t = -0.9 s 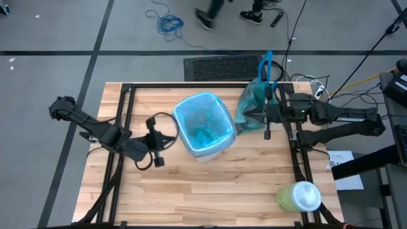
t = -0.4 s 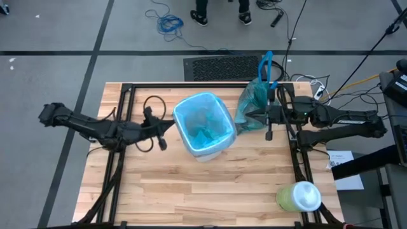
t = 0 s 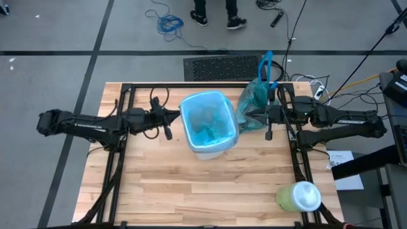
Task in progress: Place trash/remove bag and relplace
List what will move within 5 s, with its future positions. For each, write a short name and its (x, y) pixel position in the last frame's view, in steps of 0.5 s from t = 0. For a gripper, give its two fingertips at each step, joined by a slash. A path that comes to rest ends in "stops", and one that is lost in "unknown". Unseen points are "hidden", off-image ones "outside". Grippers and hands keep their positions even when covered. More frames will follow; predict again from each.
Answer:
robot's left gripper: (182, 113)/(182, 113) (184, 108)/(184, 108) (185, 107)/(185, 107) (185, 108)/(185, 108) (176, 109)/(176, 109) (162, 117)/(162, 117) (163, 125)/(163, 125) (159, 119)/(159, 119) (157, 116)/(157, 116) stops
robot's right gripper: (245, 114)/(245, 114) (243, 109)/(243, 109) (232, 104)/(232, 104) (227, 106)/(227, 106) (241, 103)/(241, 103) (248, 121)/(248, 121) (250, 126)/(250, 126) (254, 130)/(254, 130) (254, 126)/(254, 126) stops

